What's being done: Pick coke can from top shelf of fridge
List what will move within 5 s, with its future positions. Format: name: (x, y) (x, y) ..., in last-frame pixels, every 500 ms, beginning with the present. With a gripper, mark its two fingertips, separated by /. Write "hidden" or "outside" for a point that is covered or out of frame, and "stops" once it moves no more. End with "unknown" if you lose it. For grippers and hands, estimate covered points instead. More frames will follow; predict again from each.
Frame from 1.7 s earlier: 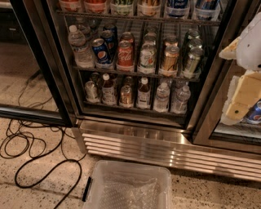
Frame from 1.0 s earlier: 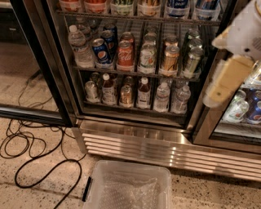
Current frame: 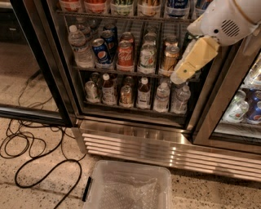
robot gripper: (175, 81)/(188, 29) (130, 77)/(149, 24) (109, 76)/(130, 27) (102, 77)/(122, 33) (94, 78)/(114, 40) (88, 73)/(108, 40) (82, 68)/(102, 40) (78, 59)/(97, 37) (76, 49)/(96, 31) (72, 37)/(93, 22) (71, 19)/(94, 9)

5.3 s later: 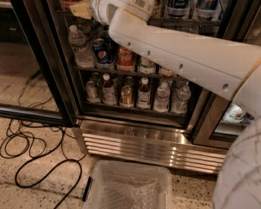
robot gripper: (71, 9)/(95, 3) (73, 9)/(97, 4) (74, 8)/(99, 4) (76, 5)/(101, 3) (80, 1)/(104, 1) (82, 0)/(104, 0) (82, 0)/(104, 0) (83, 0)/(104, 0) (85, 0)/(103, 0) stops

